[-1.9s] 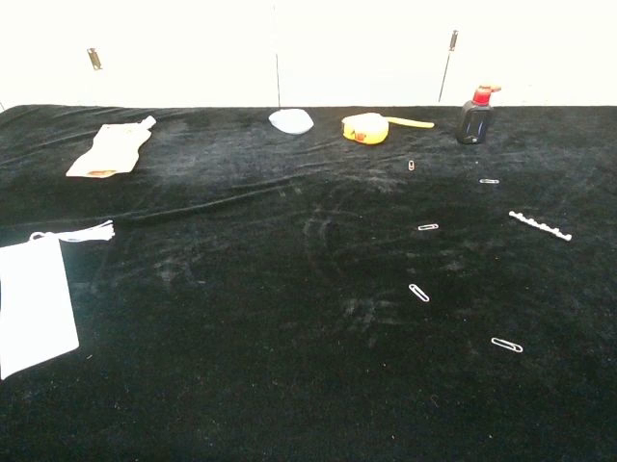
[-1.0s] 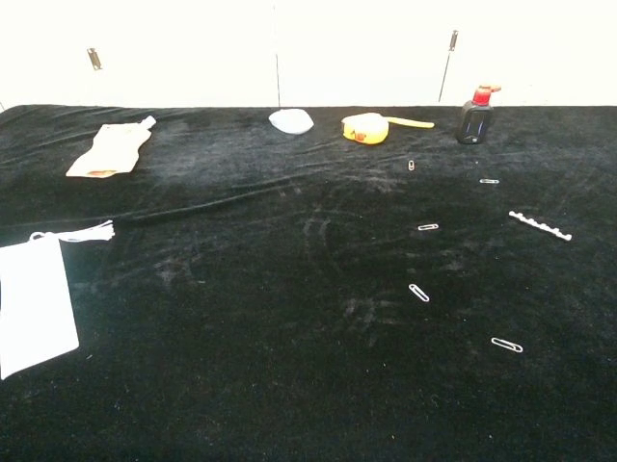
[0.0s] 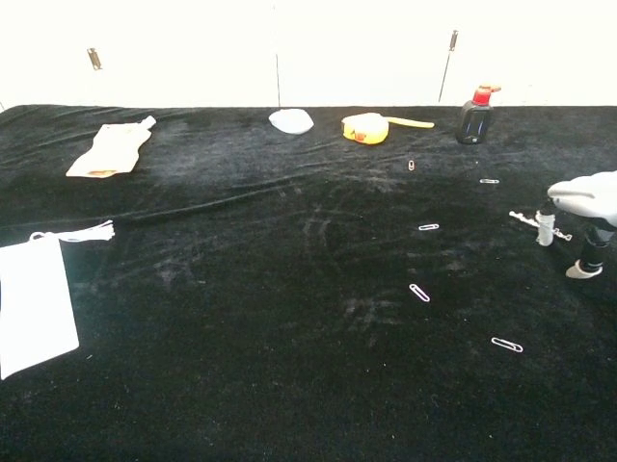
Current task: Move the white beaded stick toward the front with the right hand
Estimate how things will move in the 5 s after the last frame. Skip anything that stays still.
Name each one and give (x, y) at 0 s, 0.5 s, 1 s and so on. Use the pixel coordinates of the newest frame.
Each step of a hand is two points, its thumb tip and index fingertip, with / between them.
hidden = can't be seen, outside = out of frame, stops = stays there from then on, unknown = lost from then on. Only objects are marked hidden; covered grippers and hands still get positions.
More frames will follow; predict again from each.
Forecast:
white beaded stick: (540, 225) (543, 218) (543, 218) (543, 218) (543, 218) (543, 218) (543, 218) (541, 218) (532, 209) (511, 198) (473, 203)
right robot hand: (568, 273)/(545, 244) (598, 264)/(576, 229) (585, 227)/(558, 192) (549, 211)/(535, 184) (529, 213)/(522, 191) (523, 222)/(519, 204) (521, 226)/(518, 212) (518, 223)/(517, 213) (509, 211)/(509, 201) (490, 196)/(492, 187) (454, 199)/(456, 188)

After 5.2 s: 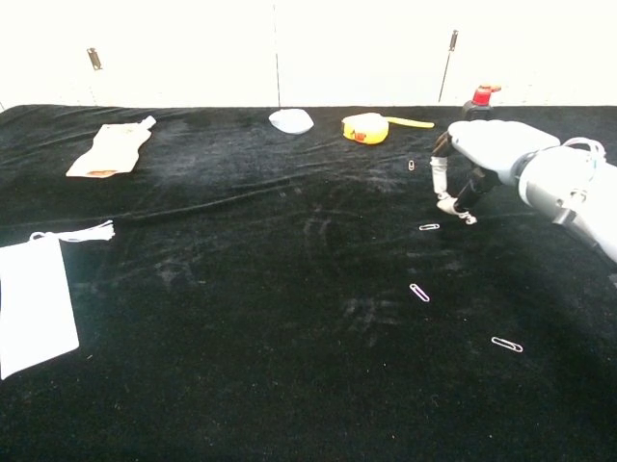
white beaded stick: (457, 208) (427, 211) (418, 212) (408, 230) (401, 262) (411, 275) (446, 280) (492, 314) (506, 331) (510, 318) (526, 286)
metal paper clip: (428, 227) (428, 227) (424, 227) (414, 245) (404, 274) (414, 285) (448, 293) hidden hidden hidden (515, 294)
metal paper clip: (419, 293) (419, 293) (419, 293) (419, 293) (421, 293) (433, 294) (462, 302) (506, 334) (522, 348) (525, 338) (536, 309)
metal paper clip: (507, 345) (507, 345) (507, 345) (507, 345) (507, 345) (507, 345) (507, 345) (510, 345) (513, 348) (516, 338) (524, 311)
right robot hand: (439, 204)/(441, 193) (410, 207)/(412, 196) (401, 209)/(403, 198) (393, 227)/(395, 216) (385, 260)/(386, 246) (393, 276)/(394, 262) (429, 280)/(430, 263) (474, 314)/(474, 297) (488, 330)/(486, 313) (493, 317)/(492, 299) (512, 284)/(512, 267)

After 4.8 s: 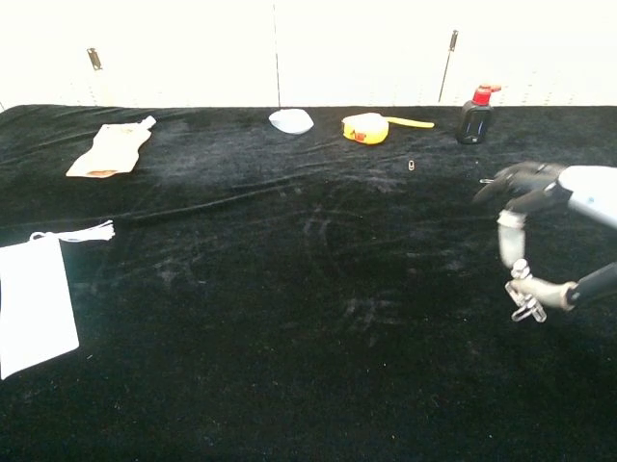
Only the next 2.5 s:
white beaded stick: (526, 286) hidden hidden hidden (615, 270) (615, 270)
robot's right hand: (500, 231) outside outside outside outside outside

